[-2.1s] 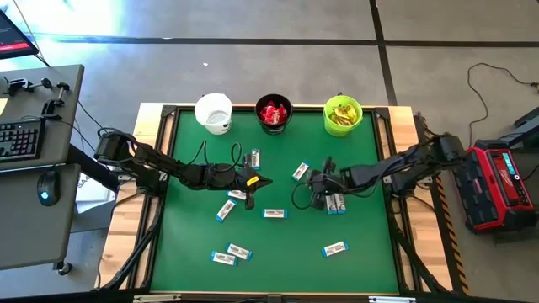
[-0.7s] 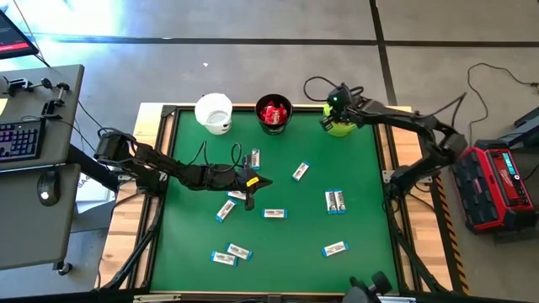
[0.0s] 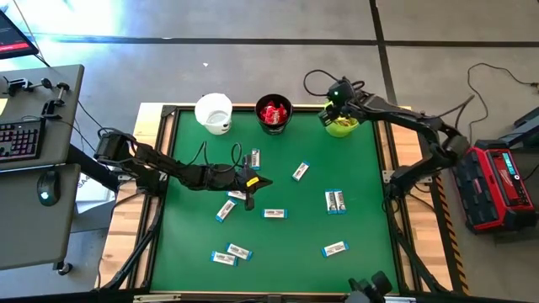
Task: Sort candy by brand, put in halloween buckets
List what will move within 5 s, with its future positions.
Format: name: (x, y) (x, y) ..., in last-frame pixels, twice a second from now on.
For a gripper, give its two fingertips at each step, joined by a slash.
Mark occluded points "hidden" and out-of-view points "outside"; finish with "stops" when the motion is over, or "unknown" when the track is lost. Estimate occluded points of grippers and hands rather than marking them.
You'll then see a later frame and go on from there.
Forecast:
robot's left gripper: (273, 183)/(273, 183) (272, 183)/(272, 183) (272, 182)/(272, 182) (272, 184)/(272, 184) (264, 188)/(264, 188) (234, 213)/(234, 214) (220, 207)/(222, 212) (223, 206)/(225, 211) (224, 207)/(225, 210) (225, 208)/(225, 208) (230, 206)/(230, 207)
robot's right gripper: (329, 110)/(336, 106) (341, 130)/(341, 130) (339, 131)/(339, 131) (328, 132)/(328, 132) (302, 149)/(302, 149) (284, 180)/(284, 180) (284, 189)/(284, 189) stops

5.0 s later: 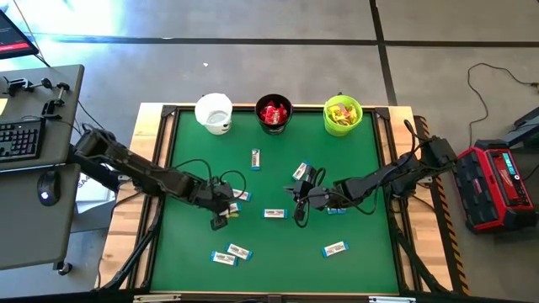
white and blue candy bar: (229, 209) hidden hidden (229, 209) (230, 201) (229, 162) (224, 104) (220, 100) (221, 104) (217, 114) hidden
robot's left gripper: (230, 206)/(230, 207) (228, 204)/(230, 214) (227, 203)/(229, 213) (226, 207)/(228, 212) (228, 203)/(230, 208) (229, 163)/(232, 168) (217, 116)/(221, 121) (213, 106)/(216, 110) (215, 109)/(218, 112) (216, 112)/(219, 116) (216, 114)/(219, 118)

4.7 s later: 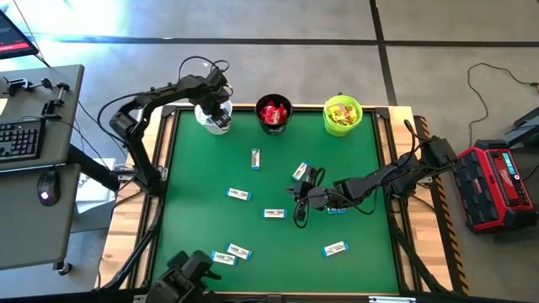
robot's left gripper: (216, 115)/(219, 118) (216, 113)/(220, 118) (215, 108)/(221, 115) (228, 101)/(234, 109) (255, 108)/(259, 119) (271, 133)/(274, 145) (273, 157)/(274, 169) (271, 165)/(272, 178) (271, 166)/(273, 178) (271, 168)/(272, 180) (269, 178)/(269, 191)
robot's right gripper: (285, 189)/(285, 189) (285, 189)/(285, 189) (284, 189)/(284, 189) (287, 191)/(287, 191) (296, 194)/(296, 194) (311, 199)/(311, 199) (327, 202)/(333, 198) (326, 202)/(333, 198) (326, 201)/(332, 198) (322, 199)/(325, 196) (321, 206)/(324, 201)

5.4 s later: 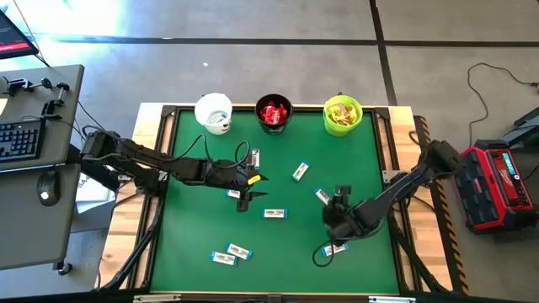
white and blue candy bar: (324, 198) (324, 198) (323, 196) (321, 196) hidden hidden hidden hidden (317, 202) (313, 202) (311, 202)
robot's left gripper: (269, 181)/(268, 193) (268, 181)/(268, 193) (268, 181)/(268, 193) (268, 181)/(268, 193) (270, 188)/(269, 200) (273, 188)/(273, 191) (272, 191)/(272, 193) (277, 197)/(276, 203) (281, 201)/(280, 203) (292, 205)/(289, 210) (298, 204)/(294, 209)
robot's right gripper: (330, 210)/(331, 203) (331, 212)/(331, 205) (331, 206)/(331, 206) (326, 205)/(326, 205) (321, 207)/(322, 205) (317, 197)/(323, 191) (305, 202)/(310, 196) (321, 209)/(323, 201) (333, 200)/(333, 200) (323, 205)/(323, 205) (321, 205)/(321, 205)

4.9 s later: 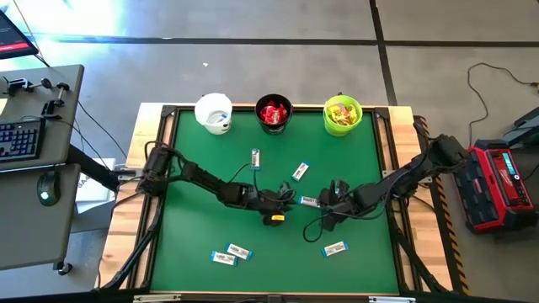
robot's left gripper: (297, 203)/(293, 208) (297, 199)/(294, 203) (298, 202)/(295, 204) (303, 197)/(299, 200) (303, 199)/(301, 201) (302, 201)/(302, 201) (302, 198)/(302, 198) (297, 195)/(296, 196) (302, 194)/(298, 197) stops

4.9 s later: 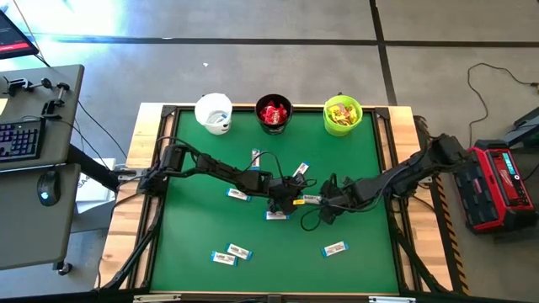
white and blue candy bar: (310, 199) (309, 199) (308, 199) (308, 199) (307, 197) (300, 193) (295, 178) (275, 143) (254, 119) (236, 117) (218, 114)
robot's left gripper: (303, 194)/(298, 198) (302, 195)/(298, 199) (302, 197)/(299, 200) (300, 199)/(300, 199) (299, 196)/(299, 196) (298, 188)/(298, 189) (294, 171)/(294, 171) (277, 140)/(277, 140) (240, 100)/(240, 100) (211, 92)/(211, 92) (209, 108)/(209, 108)

